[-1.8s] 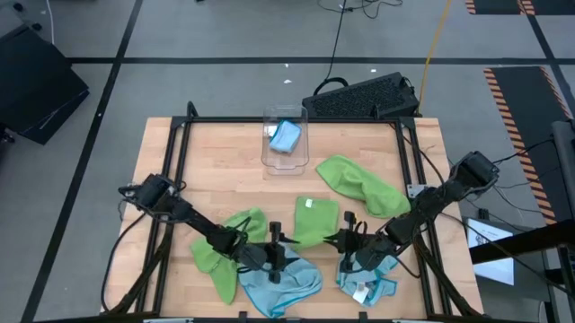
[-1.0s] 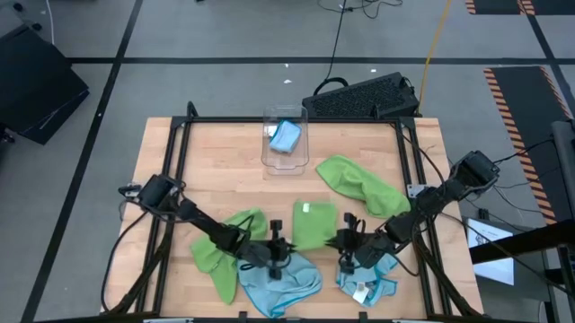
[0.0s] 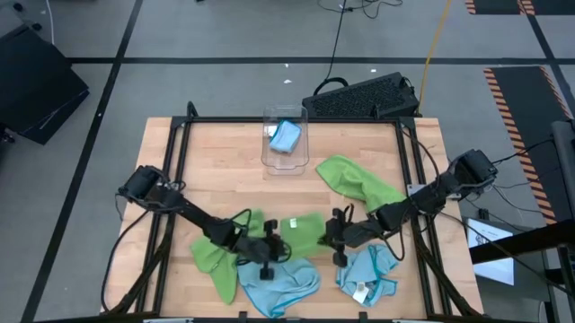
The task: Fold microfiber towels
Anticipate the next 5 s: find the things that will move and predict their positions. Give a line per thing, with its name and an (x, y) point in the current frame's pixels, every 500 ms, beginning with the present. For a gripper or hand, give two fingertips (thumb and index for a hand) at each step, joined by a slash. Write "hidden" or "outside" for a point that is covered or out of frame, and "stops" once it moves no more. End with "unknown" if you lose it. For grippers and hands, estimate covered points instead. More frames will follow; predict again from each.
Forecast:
robot's left gripper: (289, 254)/(289, 255) (285, 237)/(285, 237) (286, 223)/(286, 224) (287, 221)/(288, 223) (287, 211)/(288, 217) (294, 205)/(296, 214) (296, 221)/(297, 231) (294, 218)/(295, 227) (296, 227)/(296, 236) (297, 244)/(295, 260) (310, 235)/(309, 249)
robot's right gripper: (317, 243)/(317, 243) (313, 230)/(313, 229) (316, 224)/(316, 224) (317, 224)/(317, 223) (317, 226)/(319, 221) (322, 227)/(323, 220) (306, 239)/(307, 231) (306, 232)/(308, 229) (305, 234)/(306, 231) (322, 250)/(322, 239) (327, 253)/(325, 237)

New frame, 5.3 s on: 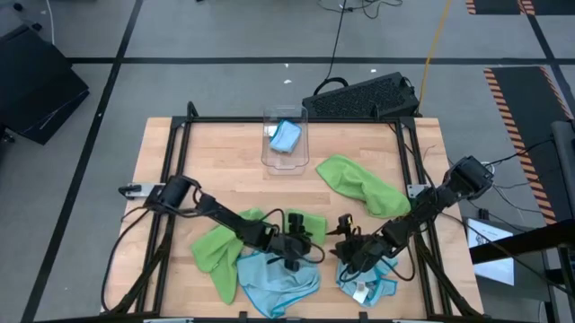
folded green microfiber towel: (304, 228) (306, 225) (307, 225) (308, 226) (308, 226) (307, 224) (306, 222) (302, 204) (299, 181) (292, 149) (290, 127)
robot's left gripper: (310, 231)/(309, 242) (309, 229)/(309, 231) (311, 231)/(310, 232) (314, 234)/(314, 234) (314, 234)/(314, 235) (304, 222)/(304, 240) (300, 217)/(302, 235) (300, 215)/(300, 221) (294, 197)/(294, 198) (285, 136)/(285, 137) (287, 116)/(287, 117)
robot's right gripper: (328, 249)/(326, 234) (323, 247)/(322, 232) (322, 243)/(322, 228) (319, 239)/(319, 225) (319, 229)/(319, 226) (317, 227)/(317, 226) (313, 225)/(313, 224) (312, 224)/(312, 223) (312, 220)/(314, 213) (323, 214)/(325, 204) (334, 195)/(337, 187)

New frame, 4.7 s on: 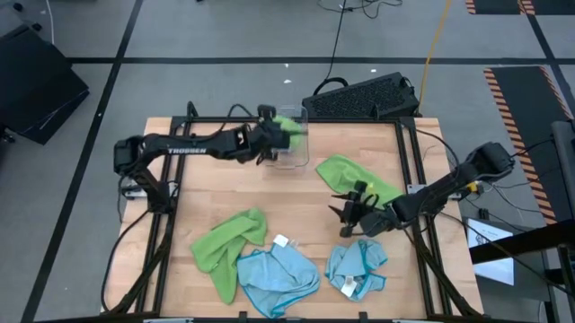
human hand: outside outside (265, 319)/(261, 310) (261, 319)/(259, 308) (258, 319)/(257, 306) outside outside outside (249, 321)/(244, 315) (247, 321)/(242, 316) outside
robot's left gripper: (280, 123)/(280, 123) (287, 117)/(287, 118) (286, 121)/(286, 122) (284, 123)/(285, 129) (283, 129)/(283, 138) (282, 132)/(283, 142) (280, 140)/(281, 151) (286, 149)/(286, 154) (284, 139)/(284, 139) stops
robot's right gripper: (328, 204)/(331, 196) (335, 195)/(339, 187) stops

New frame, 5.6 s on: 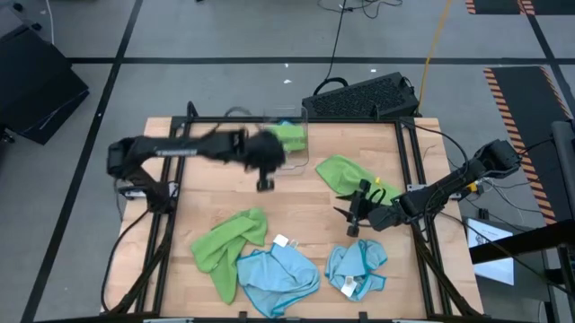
robot's left gripper: (279, 167)/(279, 167) (273, 221)/(273, 221) (269, 251)/(269, 251) (270, 254)/(270, 255) (272, 251)/(272, 254) (270, 249)/(270, 255) (277, 232)/(277, 237) (279, 219)/(280, 224) stops
robot's right gripper: (333, 207)/(335, 198) (332, 225)/(334, 217) (330, 267)/(330, 258) (333, 290)/(333, 278) (341, 282)/(342, 267) (331, 266)/(332, 253) (329, 262)/(331, 251) (323, 251)/(326, 240) (326, 262)/(327, 251) (340, 279)/(340, 268) (356, 289)/(356, 277)

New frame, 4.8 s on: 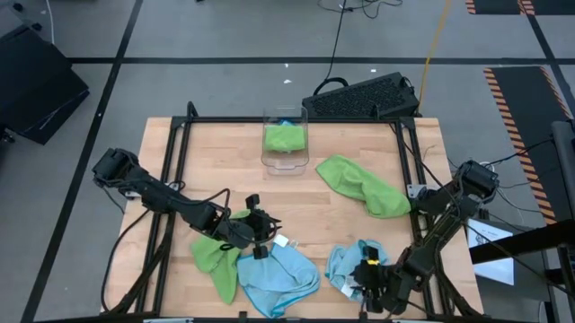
crumpled blue microfiber towel: (356, 270) (356, 270) (356, 270) (351, 270) (347, 270) (343, 270) stops
robot's left gripper: (281, 221)/(282, 226) (284, 222)/(285, 227) (283, 235)/(284, 240) (287, 251)/(287, 256) (292, 253)/(292, 258) (297, 253)/(297, 259) (316, 251)/(317, 270) (325, 249)/(327, 269) (327, 249)/(330, 268) (328, 250)/(328, 252) (328, 250)/(330, 264)
robot's right gripper: (350, 288)/(350, 277) (358, 283)/(360, 273) (358, 280)/(360, 270) (349, 272)/(349, 270) (341, 272)/(341, 272) (338, 263)/(338, 263) (333, 251)/(333, 251) (331, 249)/(332, 248) (330, 244)/(330, 244) (330, 251)/(330, 251) (330, 251)/(330, 250)

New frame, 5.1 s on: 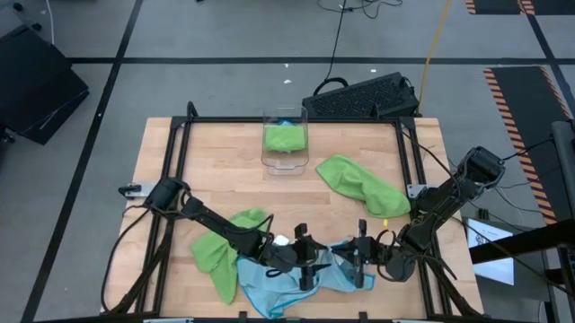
crumpled blue microfiber towel: (342, 268) (342, 268) (342, 268) (342, 269) (342, 271) (341, 271) (340, 272) (338, 273) (337, 272) (334, 272) (330, 271)
robot's left gripper: (329, 248)/(331, 264) (331, 249)/(332, 251) (322, 264)/(322, 264) (315, 274)/(315, 275) (312, 280)/(312, 281) (309, 283)/(309, 283) (308, 285)/(308, 286) (306, 287)/(305, 287) (303, 285)/(303, 285) (297, 250)/(298, 263) (303, 248)/(305, 270)
robot's right gripper: (330, 250)/(330, 249) (330, 252)/(330, 251) (337, 265)/(337, 257) (344, 273)/(342, 255) (334, 267)/(334, 248) (328, 268)/(328, 250) (323, 270)/(322, 252) (318, 270)/(316, 254) (315, 261)/(315, 260) (315, 253)/(315, 253) (315, 246)/(315, 246)

